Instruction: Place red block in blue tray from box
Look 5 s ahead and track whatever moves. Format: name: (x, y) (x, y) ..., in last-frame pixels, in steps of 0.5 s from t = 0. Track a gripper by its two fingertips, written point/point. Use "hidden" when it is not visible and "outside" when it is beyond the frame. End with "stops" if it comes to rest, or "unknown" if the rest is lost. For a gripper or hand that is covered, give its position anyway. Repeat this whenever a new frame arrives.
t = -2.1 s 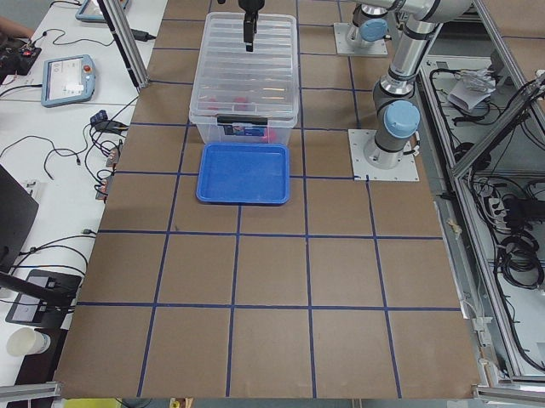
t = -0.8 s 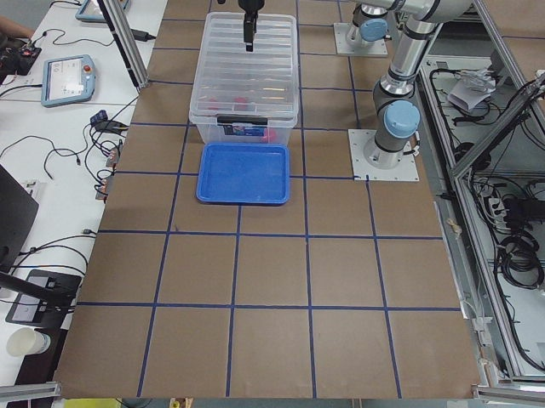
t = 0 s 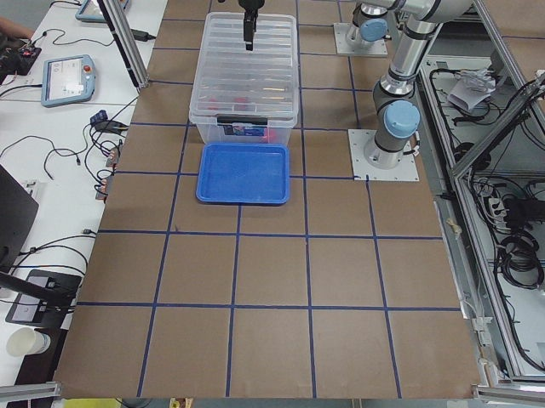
clear plastic box lid: (247, 65) (247, 65) (247, 65) (247, 65) (247, 60) (248, 52) (248, 46) (249, 40) (250, 35) stops
robot's left gripper: (249, 51)/(253, 34) (249, 52)/(252, 35) (250, 52)/(253, 35) (250, 52)/(253, 35) (250, 53)/(253, 36) (249, 56)/(252, 39) (249, 66)/(252, 48) (245, 79)/(249, 62) (242, 88)/(246, 71) (241, 99)/(246, 82) (240, 113)/(245, 97)
robot's right gripper: outside (248, 12)/(250, 1) (249, 19)/(251, 8) (251, 22)/(253, 10) (249, 18)/(252, 6) (248, 12)/(252, 0) (249, 6)/outside (249, 2)/outside outside outside outside

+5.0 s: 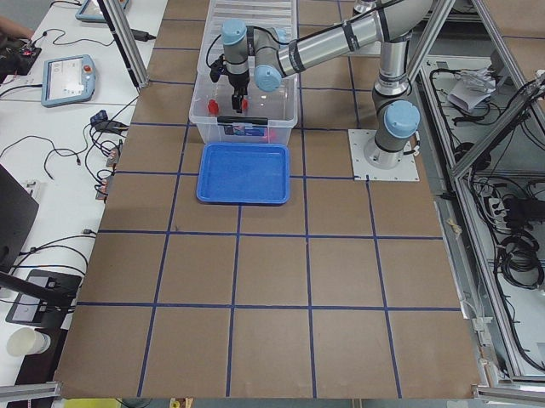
red block: hidden hidden hidden hidden (248, 116) (241, 108) (229, 96) (232, 128) (236, 164) (238, 173) (236, 174)
robot's left gripper: (240, 113)/(245, 97) (242, 120)/(247, 104) (247, 126)/(250, 110) (247, 131)/(250, 116) (247, 126)/(248, 120) (238, 108)/(239, 102) (225, 100)/(226, 94) (222, 141)/(224, 133) (230, 170)/(232, 163) (235, 175)/(237, 167) (233, 172)/(238, 152)

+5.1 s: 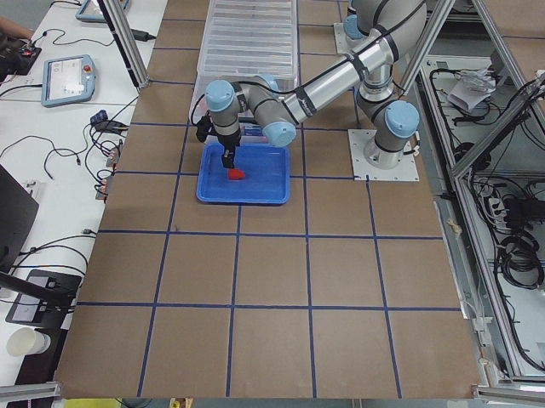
clear plastic box lid: (250, 32) (249, 39) (248, 47) (248, 52) (247, 56) (247, 60) stops
robot's left gripper: (232, 168)/(237, 148) (232, 137)/(236, 116) (240, 87)/(244, 69) (250, 63)/(252, 47) (252, 61)/(254, 45) stops
robot's right gripper: outside outside (257, 6)/outside (257, 11)/outside (258, 15)/(256, 4) (252, 4)/outside outside outside stops

